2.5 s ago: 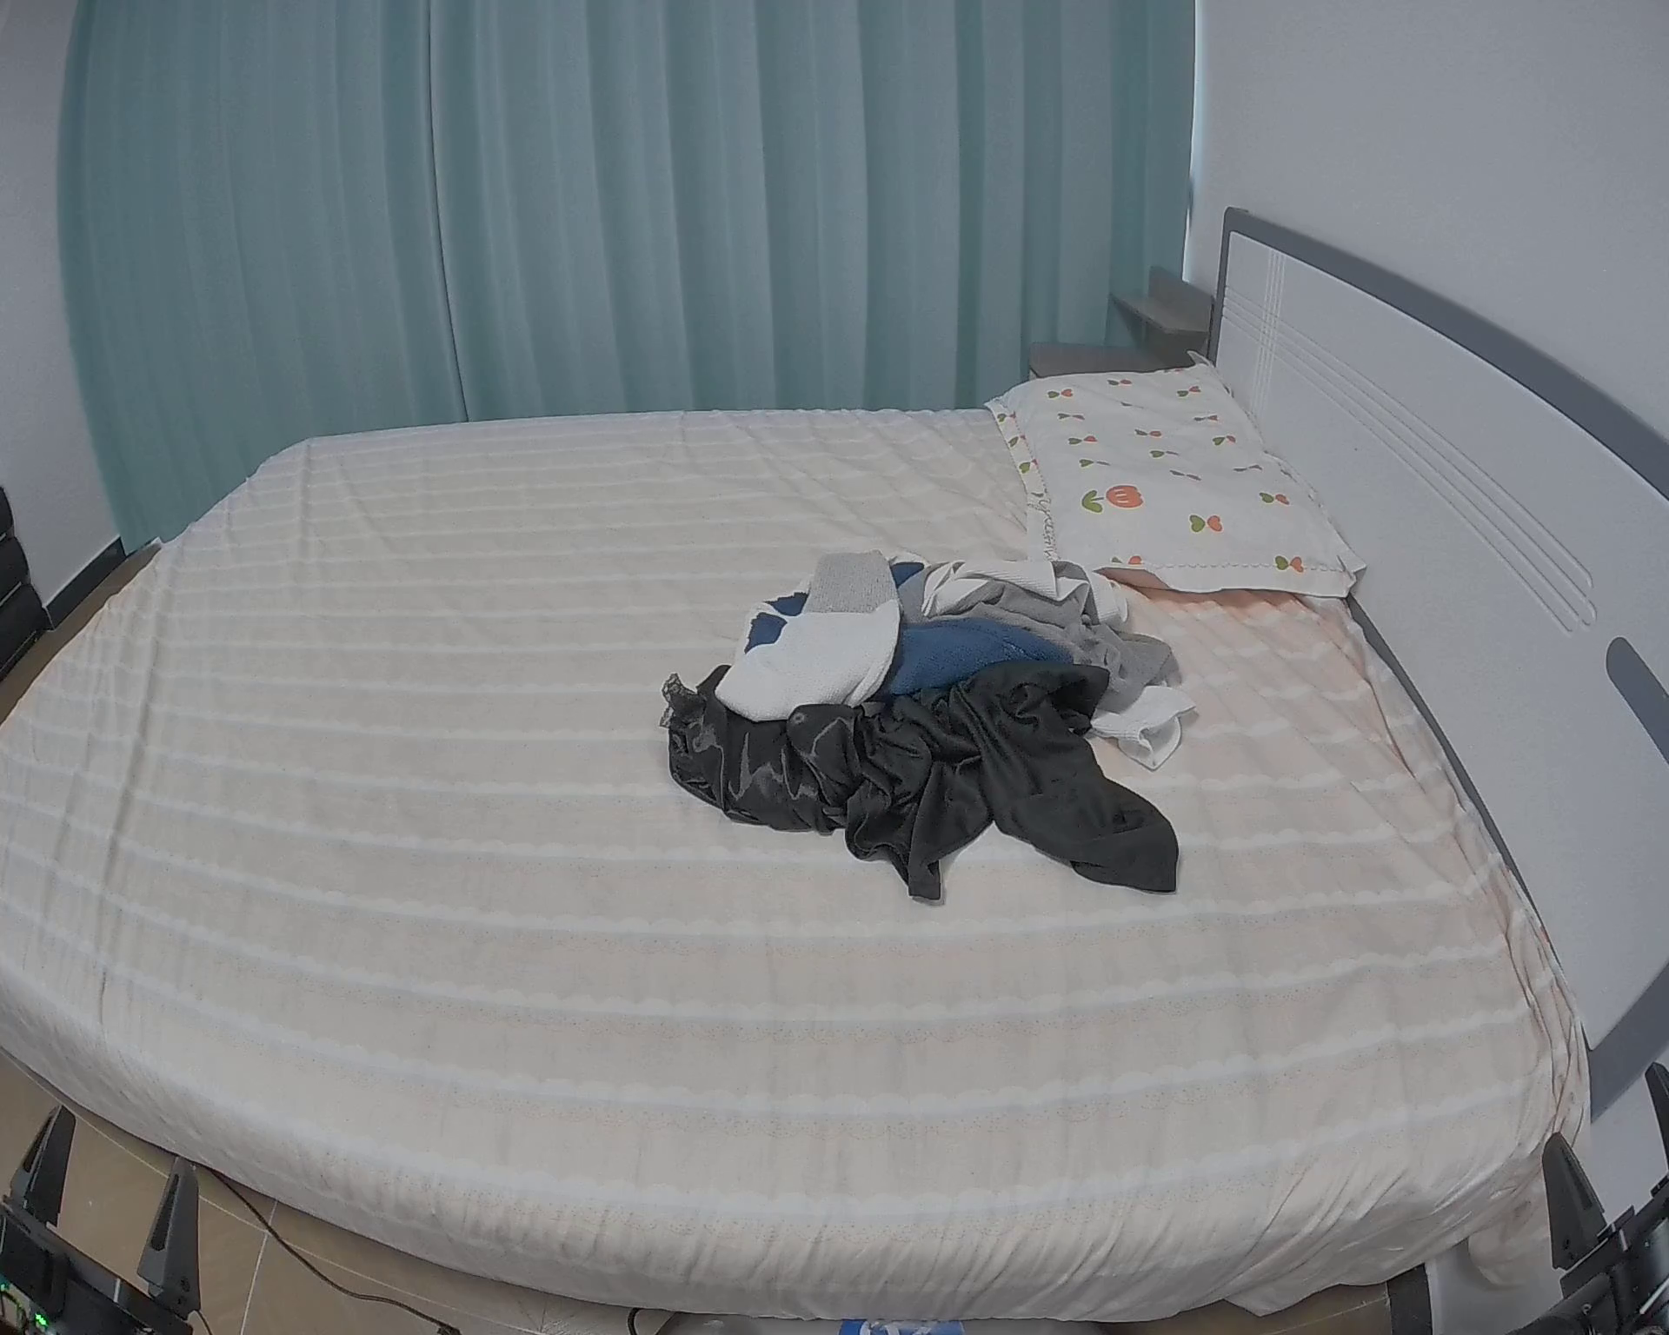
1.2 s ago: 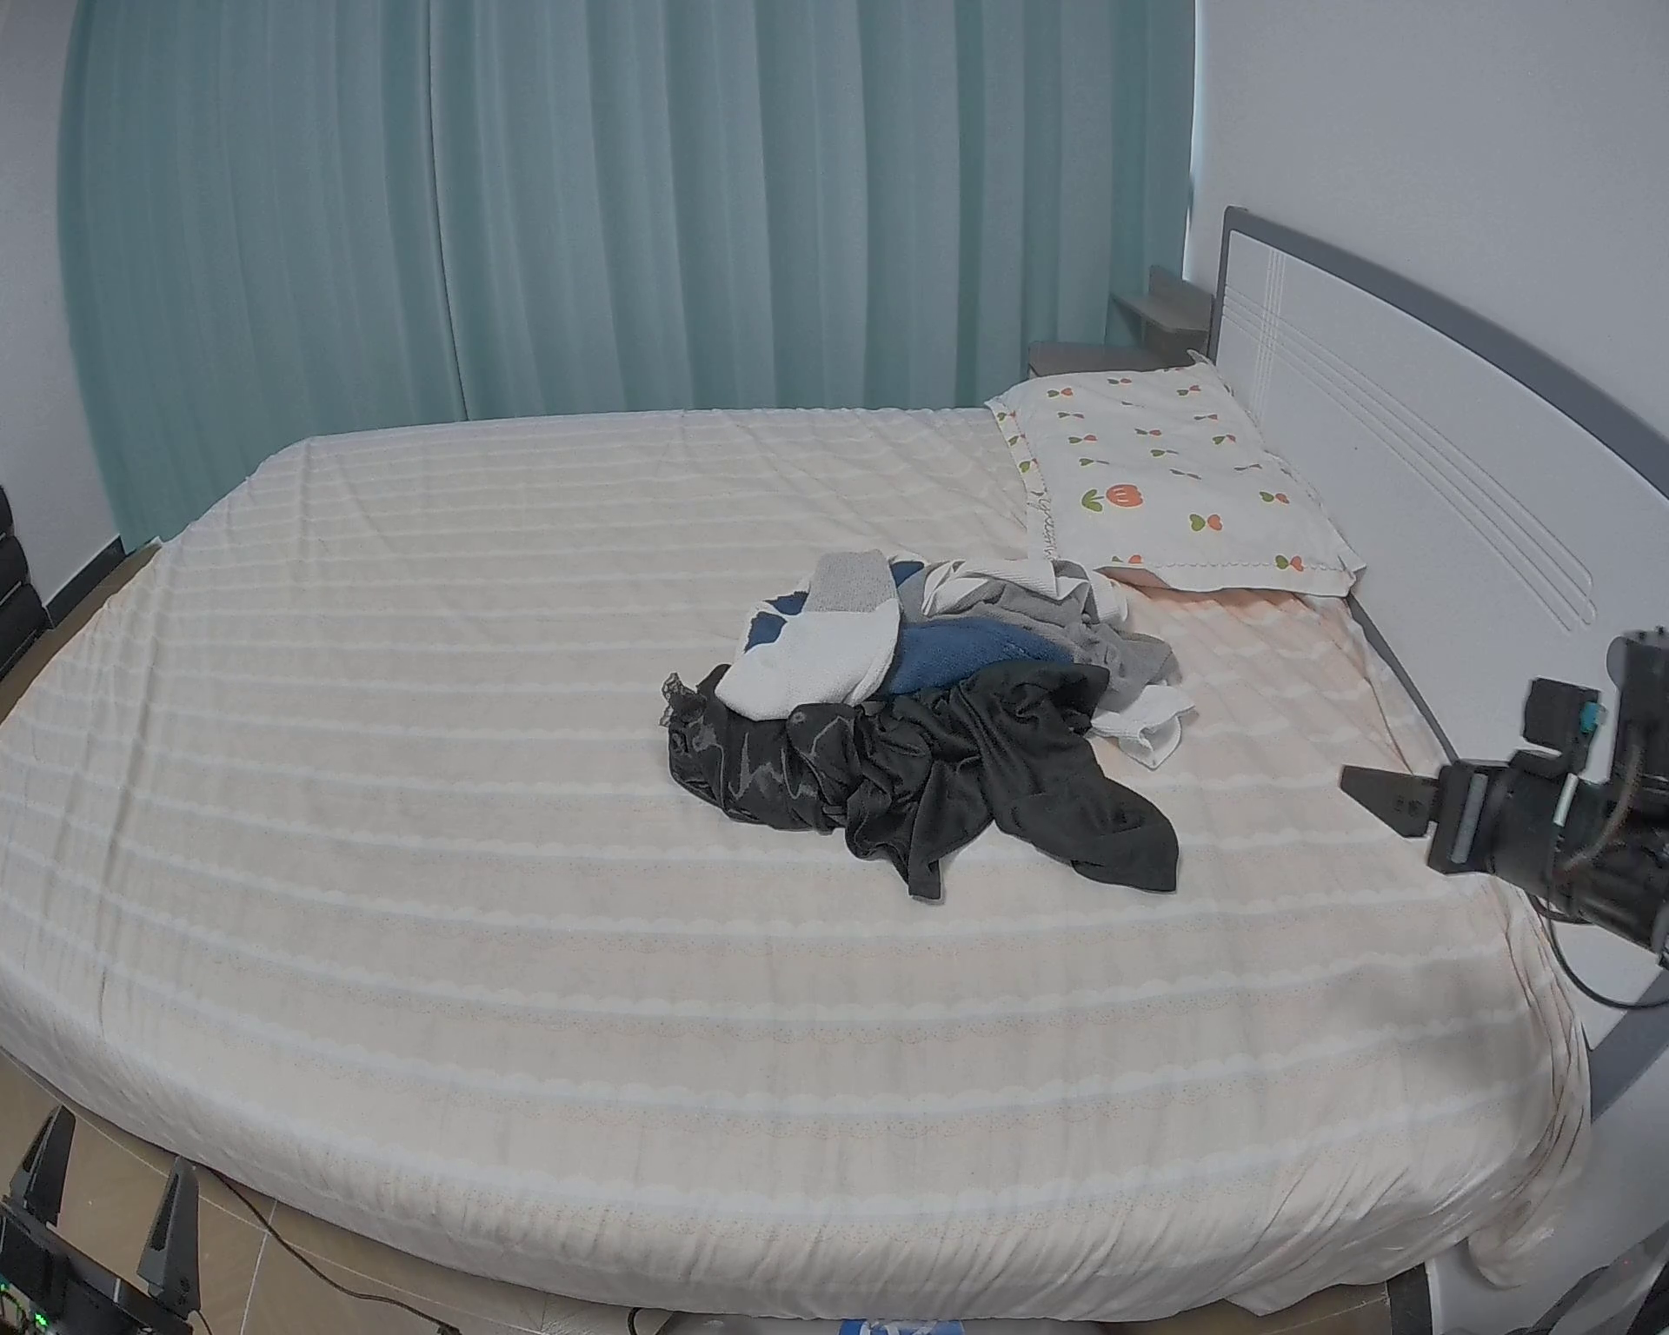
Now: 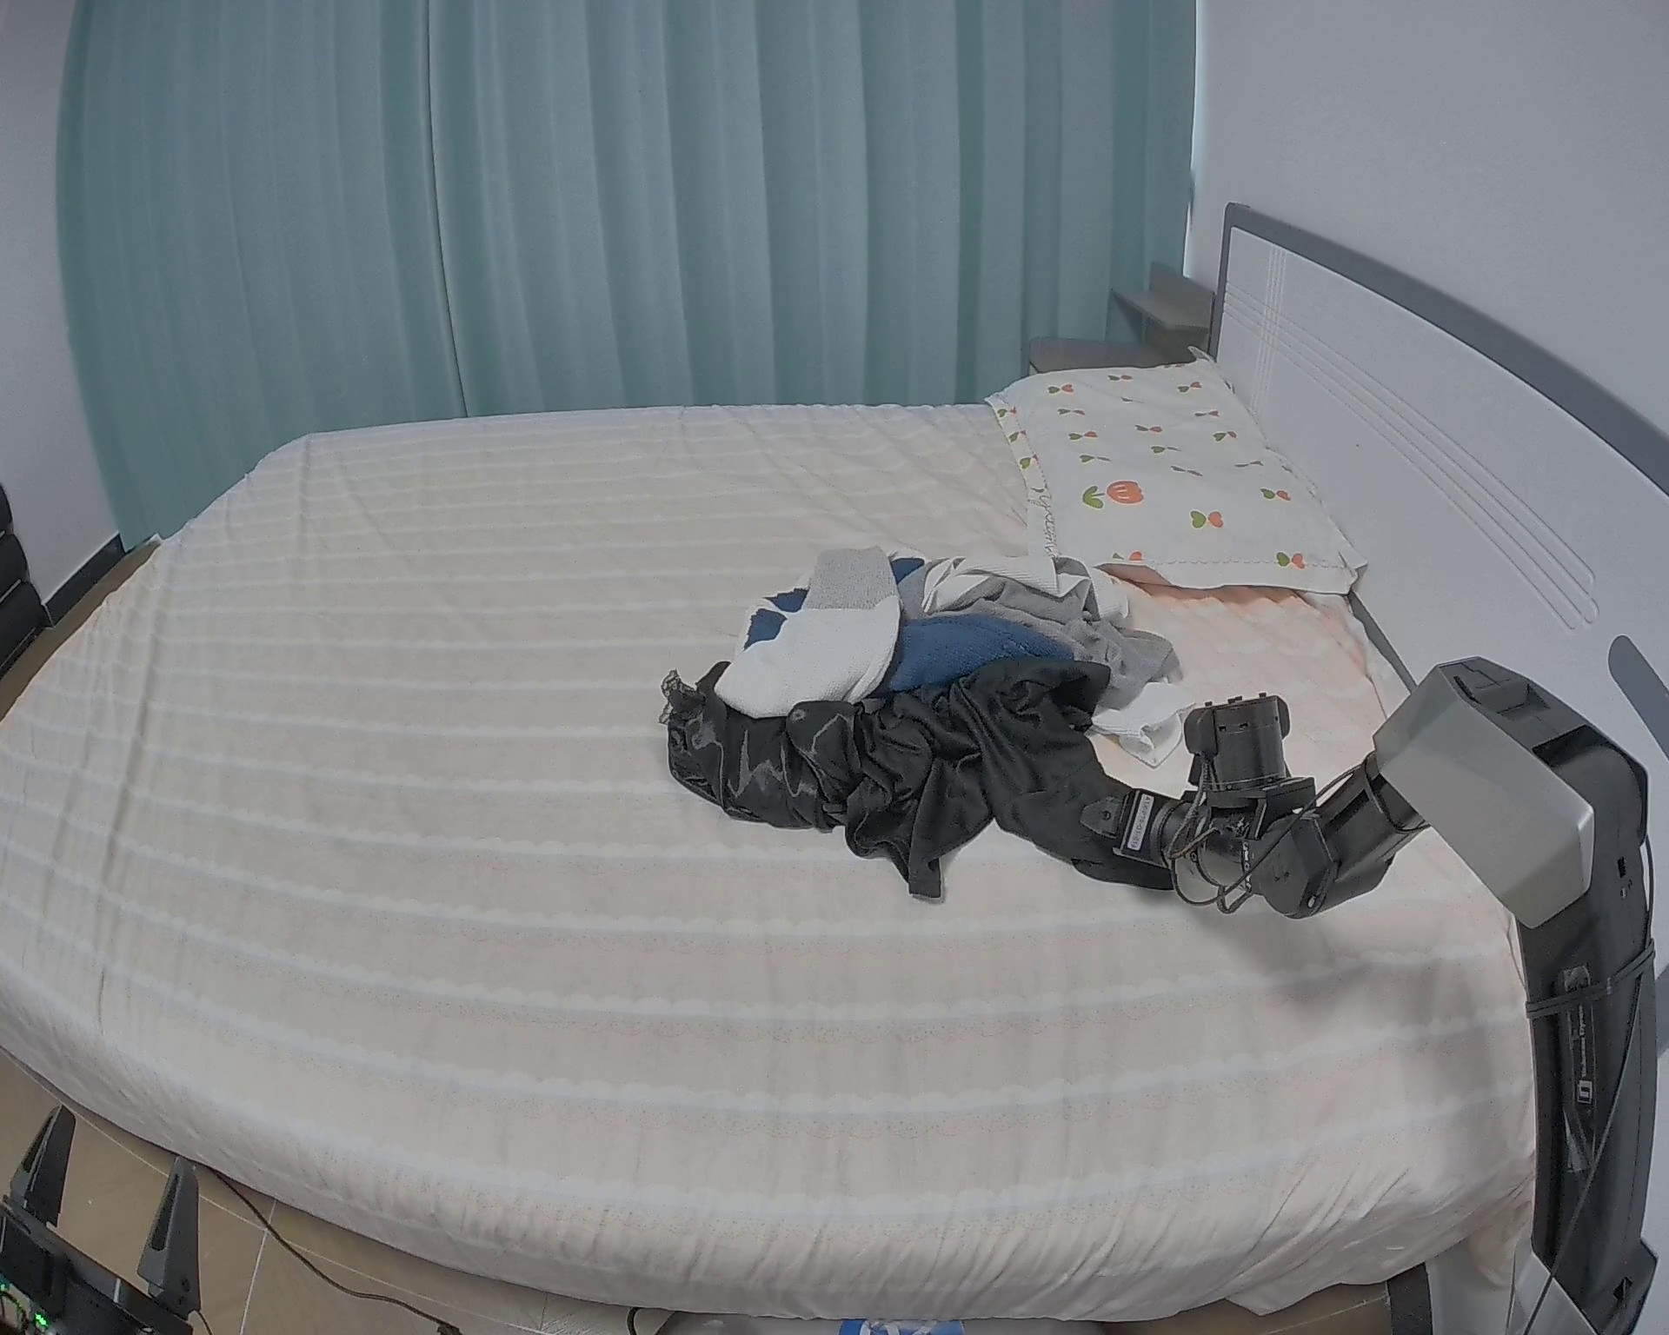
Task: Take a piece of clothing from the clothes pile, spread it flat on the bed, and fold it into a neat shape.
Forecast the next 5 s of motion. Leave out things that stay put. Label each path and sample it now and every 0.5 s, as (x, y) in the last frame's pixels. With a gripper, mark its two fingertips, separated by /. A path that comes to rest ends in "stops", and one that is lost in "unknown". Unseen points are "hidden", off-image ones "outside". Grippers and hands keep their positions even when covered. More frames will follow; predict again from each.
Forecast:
black T-shirt: (1001, 772) (1004, 779) (1007, 787) (1013, 797) (1031, 818) (1046, 834) (1059, 847) (1069, 859) stops
robot's left gripper: (69, 1111)/(183, 1163) (69, 1111)/(183, 1163) (69, 1111)/(183, 1163) (72, 1111)/(189, 1168) (26, 1013)/(130, 1075) (201, 896)/(319, 930) (508, 855)/(646, 841) (740, 831)/(865, 800) (810, 857)/(922, 821) (845, 867)/(949, 830) (858, 867)/(956, 825)
robot's right gripper: (1090, 807)/(1181, 834) (1078, 802)/(1154, 826) (1110, 842)/(1116, 845) (1157, 896)/(1162, 899) (1186, 924)/(1191, 927) (1200, 940)/(1205, 943) (1222, 967)/(1227, 970) (1257, 981)/(1261, 984) stops

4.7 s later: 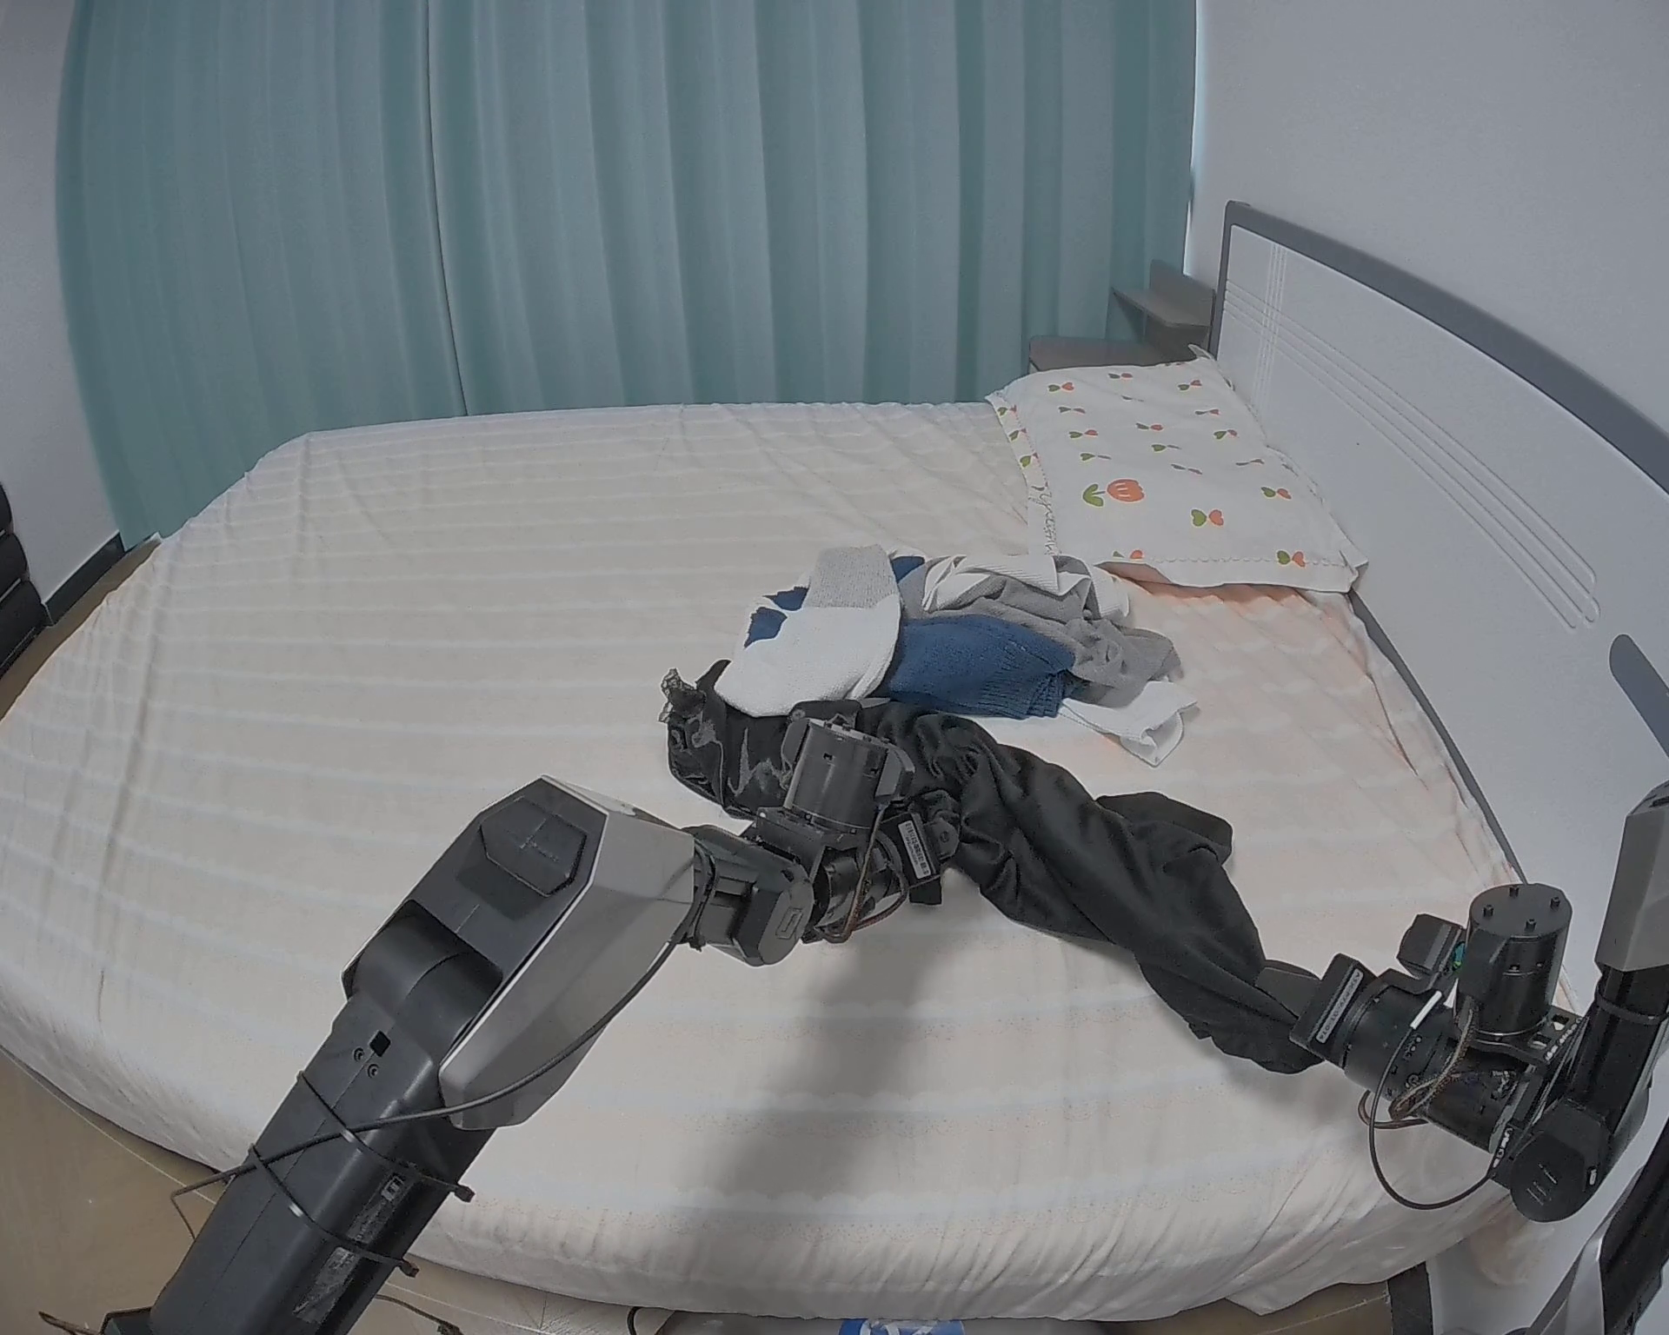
black T-shirt: (1072, 863) (1071, 864) (1069, 866) (1053, 858) (1014, 878) (975, 899) (943, 912) (941, 895) (940, 895) (930, 903) (919, 910)
robot's left gripper: (846, 875)/(948, 836) (877, 863)/(933, 839) (879, 876)/(885, 873) (830, 834)/(835, 830) (737, 697)/(744, 691) (691, 793)/(697, 789) (683, 862)/(688, 857) (672, 852)/(678, 846) (653, 834)/(658, 828) (614, 817)/(619, 811) (582, 814)/(586, 807)
robot's right gripper: (1267, 969)/(1272, 972) (1263, 972)/(1268, 975) (1267, 966)/(1271, 969) (1249, 873)/(1253, 877) (1229, 603)/(1232, 608) (1150, 748)/(1154, 752) (1132, 792)/(1137, 795) (1139, 785)/(1143, 789) (1141, 771)/(1145, 775) (1146, 742)/(1150, 745) (1109, 725)/(1115, 727)

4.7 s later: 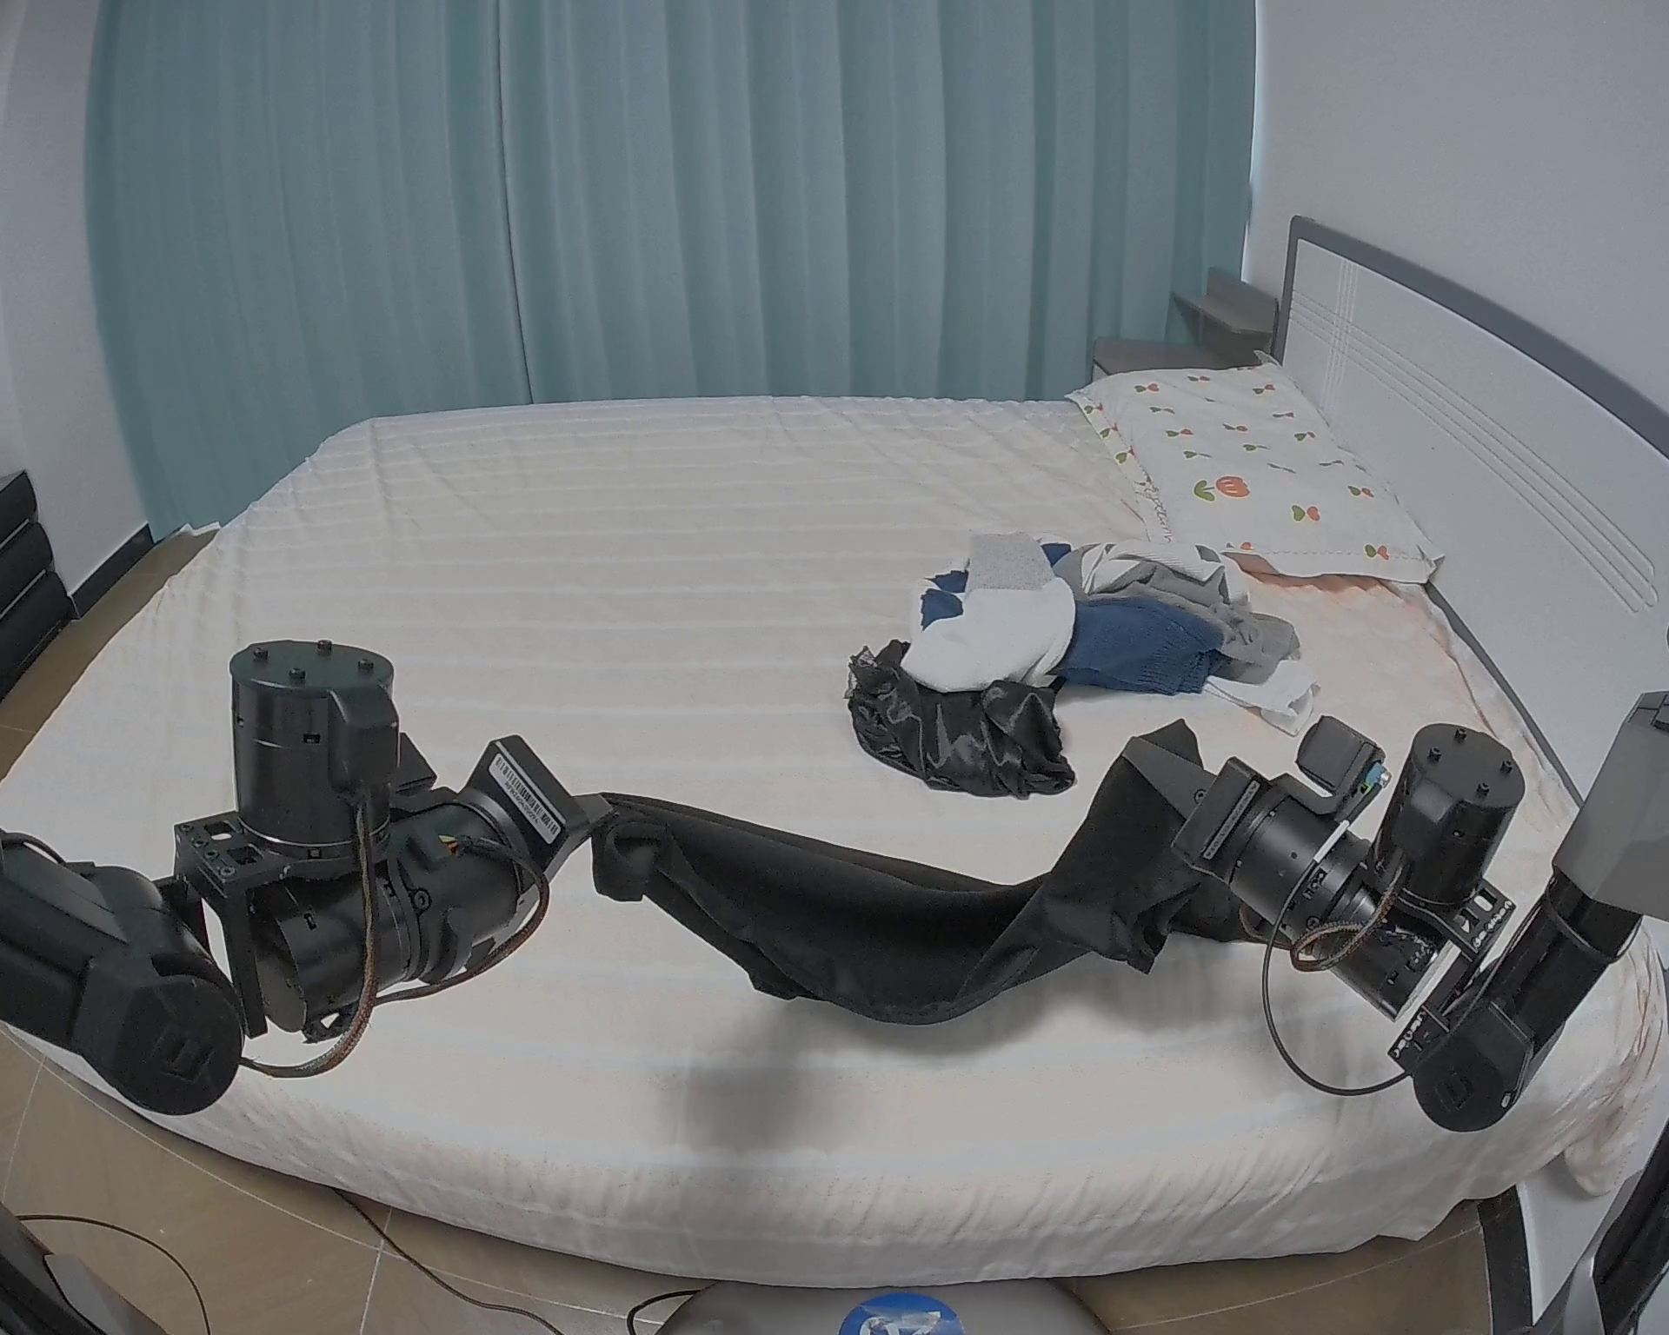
black T-shirt: (923, 907) (916, 911) (908, 915) (902, 920) (900, 929) (910, 935) (923, 939) (947, 924) (982, 837) (981, 777) (959, 832)
robot's left gripper: (600, 816)/(605, 809) (566, 808)/(571, 801) (539, 795)/(544, 788) (534, 790)/(538, 783) (538, 795)/(542, 788) (527, 791)/(532, 783) (577, 851)/(582, 844) (552, 829)/(557, 822) (503, 559)/(508, 549) (579, 533)/(584, 525) (628, 597)/(632, 590)
robot's right gripper: (1133, 735)/(1138, 738) (1095, 717)/(1101, 719) (1118, 721)/(1124, 724) (1091, 720)/(1097, 722) (1089, 728)/(1095, 730) (1112, 724)/(1117, 727) (1173, 780)/(1178, 782) (1289, 698)/(1293, 700) (1440, 279)/(1442, 288) (1300, 266)/(1304, 273) (1215, 388)/(1220, 393)

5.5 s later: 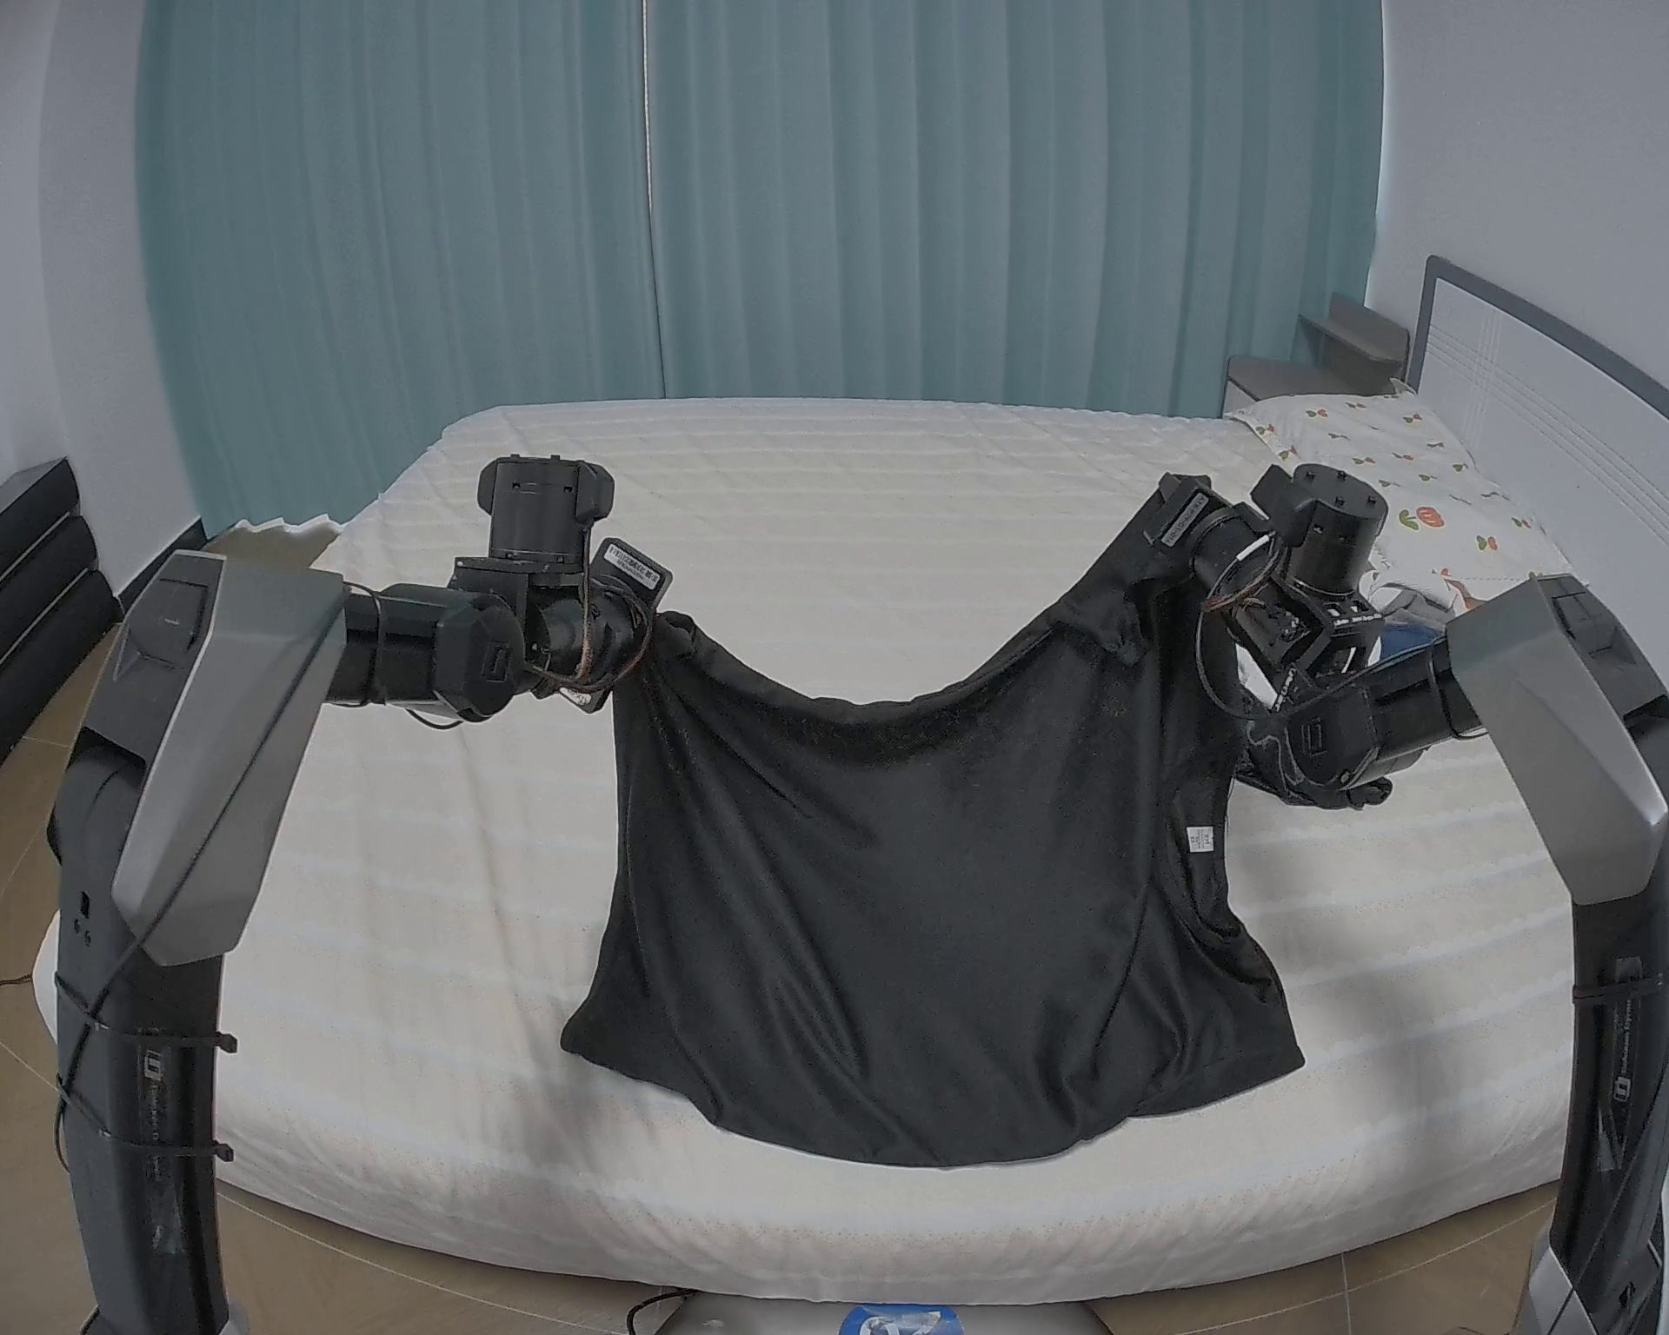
black T-shirt: (936, 887) (934, 907) (931, 918) (928, 926) (928, 926) (928, 926) (928, 926) (927, 909) (925, 882) stops
robot's left gripper: (649, 623)/(652, 617) (639, 673)/(676, 595) (589, 704)/(632, 610) (577, 766)/(631, 671) (559, 861)/(618, 757) (567, 970)/(632, 863) (571, 1018)/(638, 919) (574, 1022)/(643, 923) (576, 1014)/(649, 921) (578, 1001)/(654, 914) (599, 984)/(616, 967)
robot's right gripper: (1172, 478)/(1178, 482) (1122, 514)/(1172, 546) (1140, 590)/(1215, 636) (1164, 681)/(1240, 725) (1210, 772)/(1282, 824) (1241, 893)/(1303, 954) (1246, 936)/(1307, 996) (1240, 943)/(1300, 1004) stops

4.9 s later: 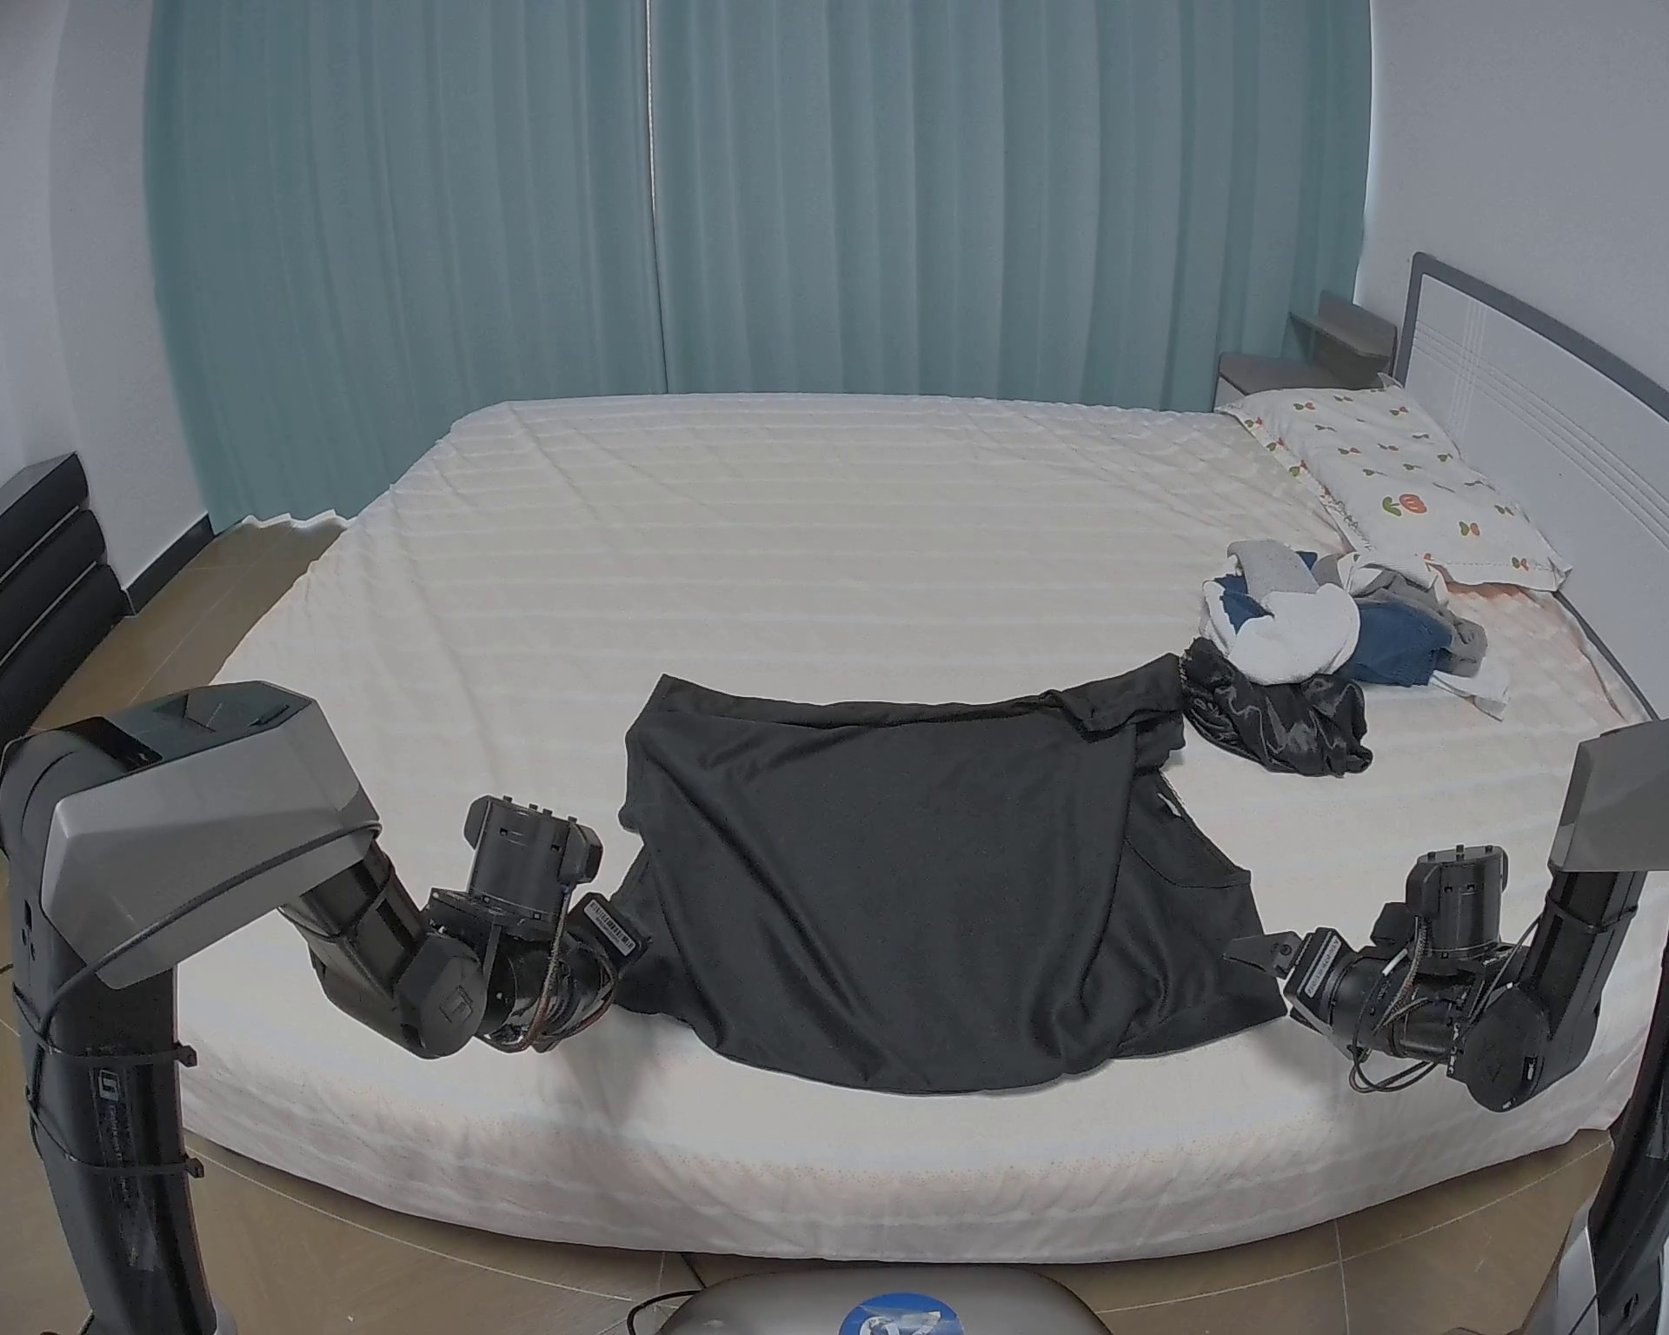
black T-shirt: (923, 876) (923, 876) (923, 876) (923, 876) (923, 877) (919, 879) (912, 881) (911, 881) (923, 888) (936, 897) (939, 928)
robot's left gripper: (590, 991)/(637, 942) (583, 1009)/(587, 1005) (573, 1007)/(578, 1002) (559, 1010)/(638, 925) (585, 990)/(638, 944) (581, 1009)/(586, 1005) (547, 1039)/(553, 1035) (540, 1042)/(546, 1039) (519, 1034)/(525, 1031) (485, 1045)/(492, 1042) (473, 1086)/(480, 1084)
robot's right gripper: (1234, 942)/(1296, 1002) (1228, 962)/(1291, 1020) (1223, 969)/(1286, 1026) (1219, 973)/(1283, 1030) (1217, 964)/(1280, 1020) (1220, 965)/(1283, 1022) (1228, 941)/(1288, 998) (1266, 994)/(1270, 997) (1314, 977)/(1318, 980) (1367, 982)/(1372, 983) (1394, 1016)/(1400, 1017)

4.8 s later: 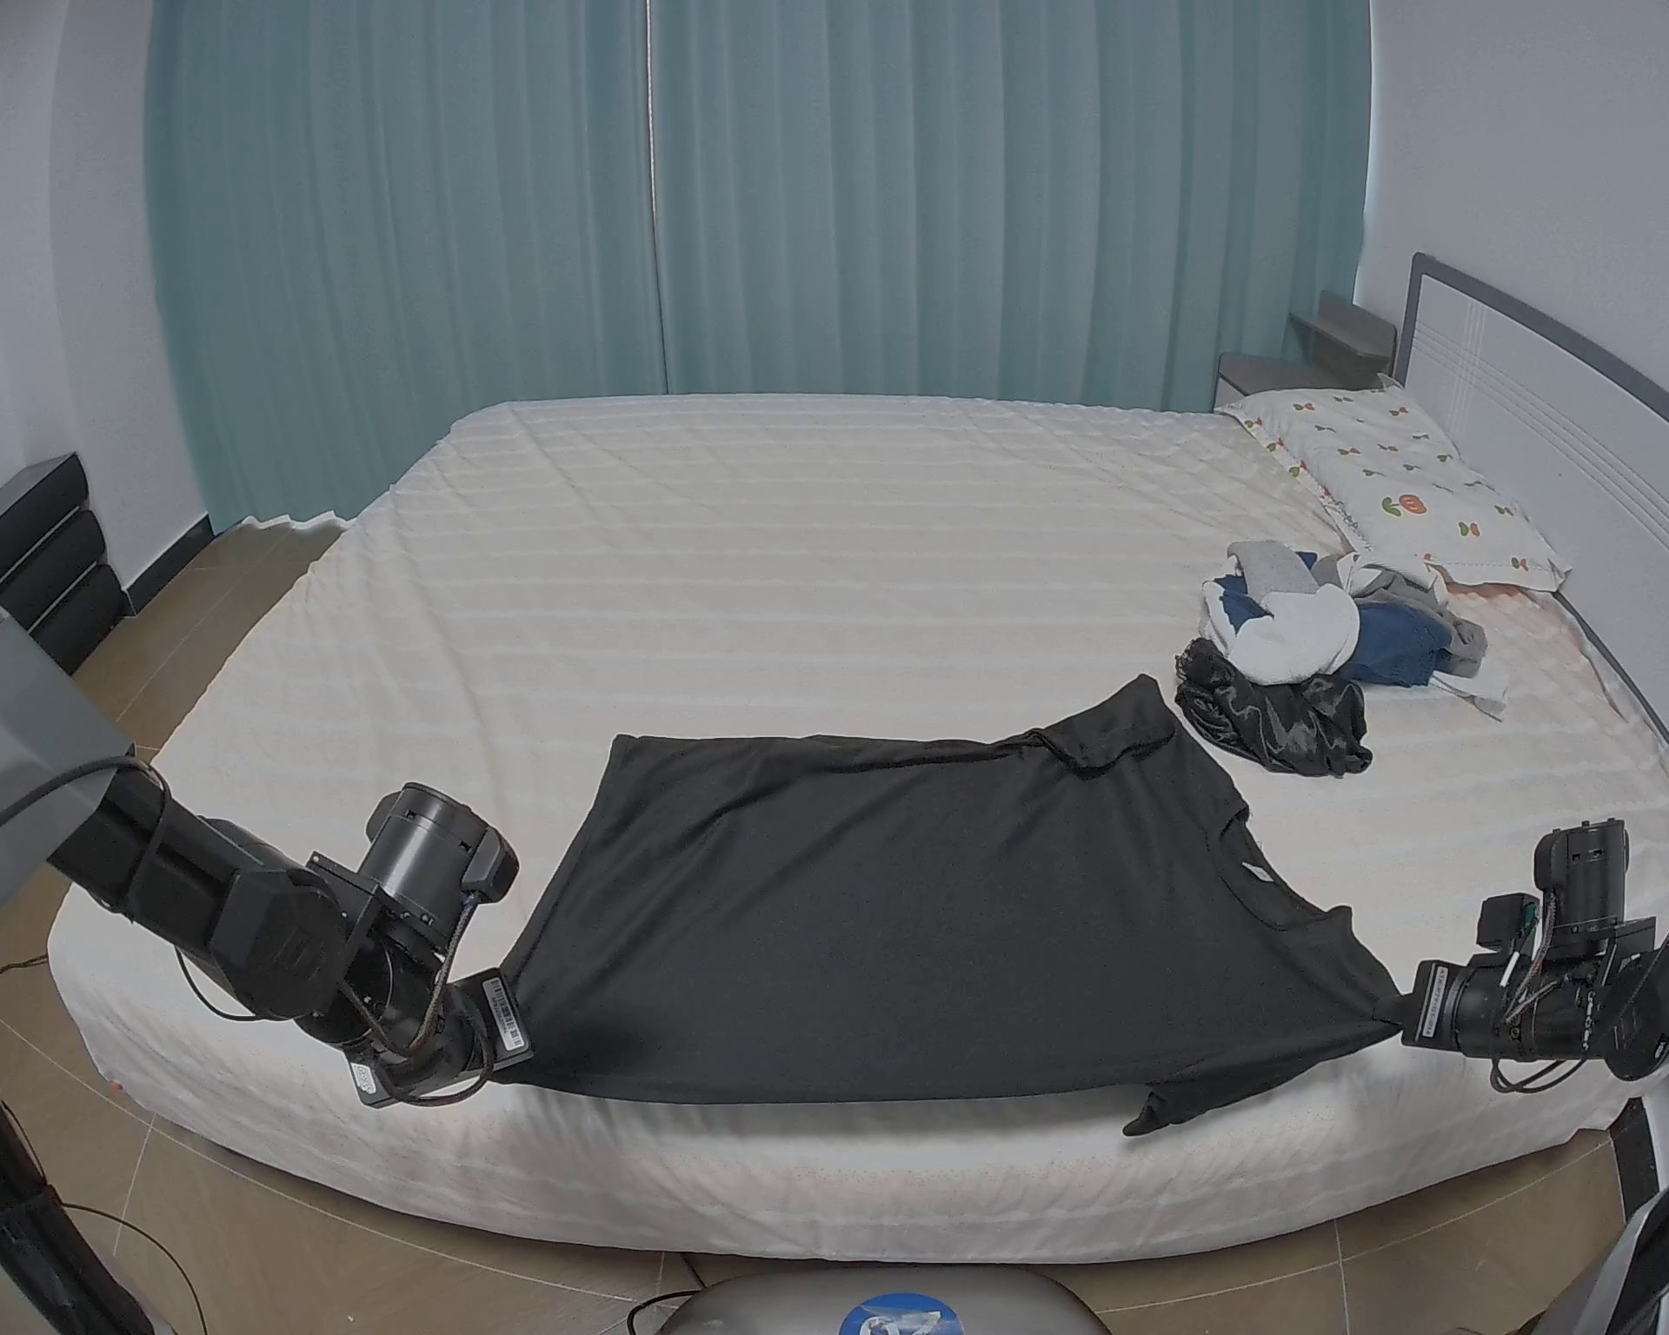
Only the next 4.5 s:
black T-shirt: (939, 918) (939, 944) (936, 970) (936, 978) (936, 1028) (936, 1053) stops
robot's left gripper: (473, 1065)/(480, 1063) (485, 1110)/(502, 1106) (454, 1078)/(577, 1031) (481, 1030)/(587, 958) (479, 1033)/(583, 962) (493, 947)/(582, 860) (541, 846)/(616, 763) (570, 819)/(634, 741) (585, 839)/(646, 772) (584, 801)/(587, 797)
robot's right gripper: (1388, 1004)/(1393, 1004) (1387, 1023)/(1394, 1024) (1333, 997)/(1415, 1015) (1331, 994)/(1412, 1013) (1329, 993)/(1411, 1012) (1326, 995)/(1407, 1013) (1320, 995)/(1401, 1013) (1300, 1000)/(1382, 1025) (1293, 996)/(1375, 1021) (1265, 875)/(1344, 919)

